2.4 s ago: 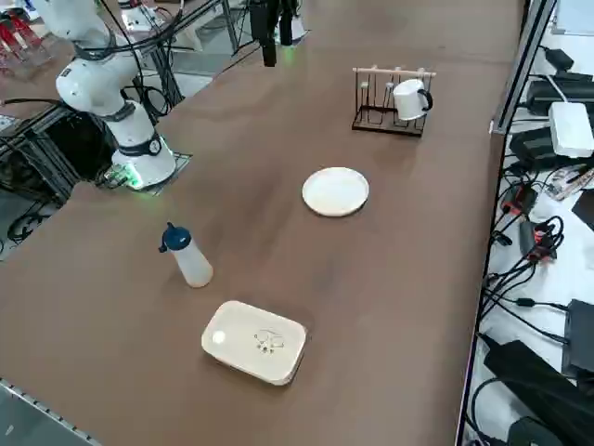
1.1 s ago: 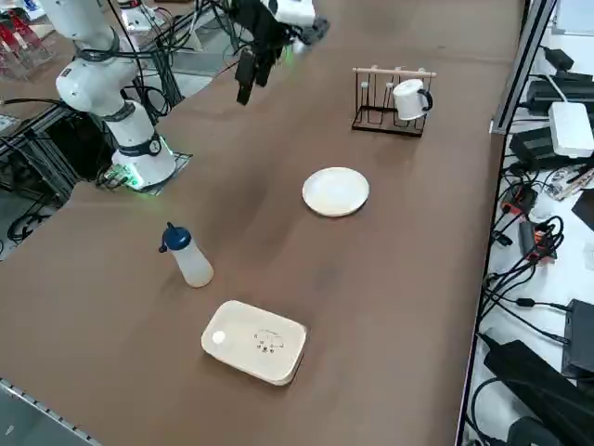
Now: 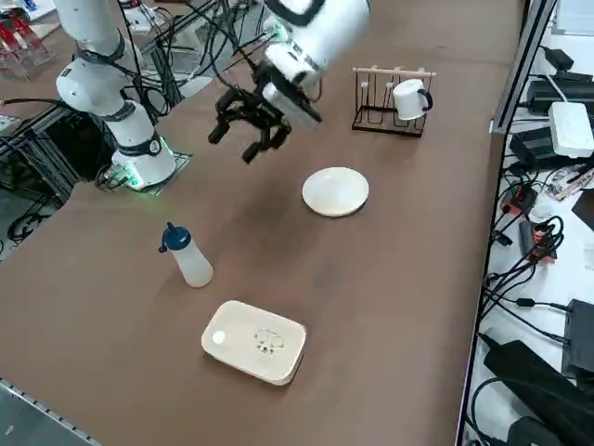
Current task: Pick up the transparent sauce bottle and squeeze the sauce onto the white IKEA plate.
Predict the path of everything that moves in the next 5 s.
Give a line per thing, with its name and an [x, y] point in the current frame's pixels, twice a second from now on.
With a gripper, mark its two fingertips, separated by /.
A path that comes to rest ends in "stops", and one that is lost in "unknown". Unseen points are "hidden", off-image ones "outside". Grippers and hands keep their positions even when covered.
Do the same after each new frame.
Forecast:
transparent sauce bottle with blue cap: [188, 257] [188, 257] [188, 257] [188, 257] [186, 257] [185, 257] [195, 250] [234, 219] [274, 188] [308, 155] [337, 119]
gripper: [212, 142]/[245, 163] [212, 168]/[240, 201] [206, 191]/[224, 223] [202, 222]/[213, 247] [188, 237]/[198, 263] [172, 245]/[183, 271] [168, 255]/[176, 272] [192, 247]/[200, 258] [244, 202]/[254, 214] [293, 157]/[307, 167] [321, 133]/[335, 139]

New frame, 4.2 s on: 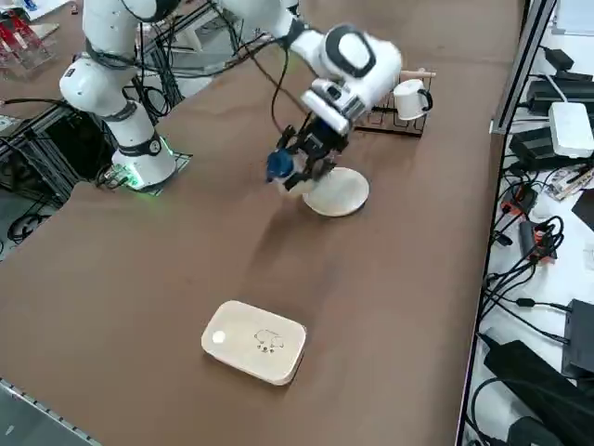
transparent sauce bottle with blue cap: [293, 173] [322, 137] [336, 117] [334, 113] [332, 132] [334, 134] [335, 137] [335, 147] [330, 149] [324, 149] [321, 144]
gripper: [270, 179]/[282, 191] [309, 143]/[323, 151] [324, 125]/[336, 130] [321, 120]/[333, 124] [320, 136]/[330, 140] [322, 140]/[332, 142] [324, 142]/[335, 143] [325, 151]/[337, 152] [320, 161]/[331, 161] [313, 156]/[324, 157] [309, 150]/[320, 150]

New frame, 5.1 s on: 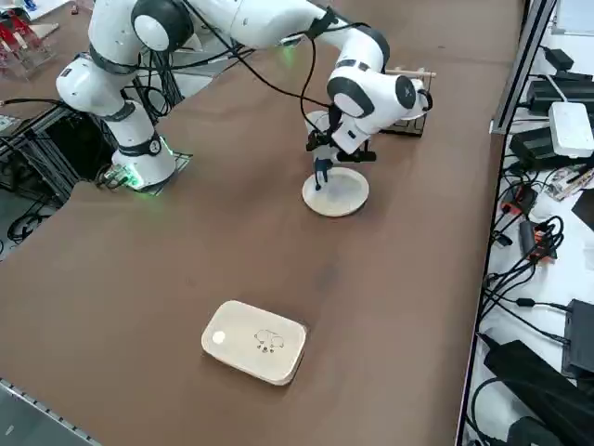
transparent sauce bottle with blue cap: [321, 143] [326, 143] [331, 143] [337, 142] [348, 136] [338, 139] [320, 145] [294, 161] [243, 205] [191, 249] [188, 253]
gripper: [310, 148]/[320, 148] [319, 145]/[329, 145] [324, 148]/[335, 149] [325, 150]/[336, 154] [337, 146]/[349, 150] [336, 138]/[349, 144] [321, 133]/[334, 140] [277, 171]/[287, 181] [225, 217]/[231, 229] [174, 250]/[180, 261] [166, 262]/[171, 273]

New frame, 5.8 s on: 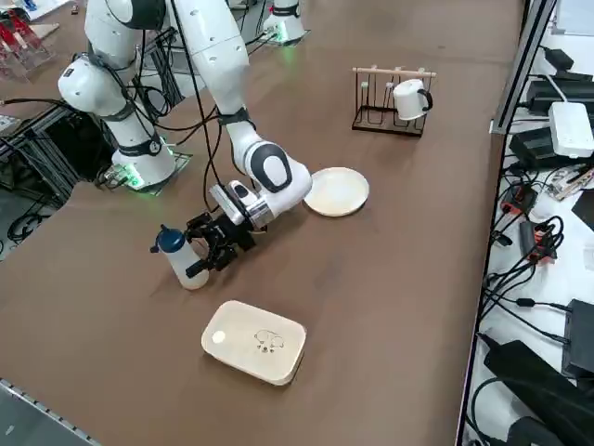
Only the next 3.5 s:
gripper: [173, 249]/[188, 275] [183, 240]/[199, 265] [234, 204]/[252, 229] [269, 175]/[297, 199] [291, 163]/[322, 177] [304, 137]/[337, 140] [300, 87]/[331, 73] [285, 57]/[301, 36]

